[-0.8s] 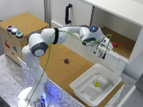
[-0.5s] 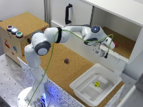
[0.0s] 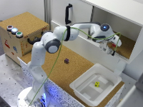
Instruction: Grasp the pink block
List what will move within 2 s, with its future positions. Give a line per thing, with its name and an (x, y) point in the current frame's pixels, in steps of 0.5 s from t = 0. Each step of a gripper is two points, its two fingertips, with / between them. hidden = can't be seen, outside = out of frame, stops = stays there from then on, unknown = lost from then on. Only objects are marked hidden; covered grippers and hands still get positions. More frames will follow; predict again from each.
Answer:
gripper: (117, 45)/(109, 41) (119, 45)/(111, 41) (118, 46)/(111, 42) (117, 45)/(112, 42) (117, 45)/(114, 43)

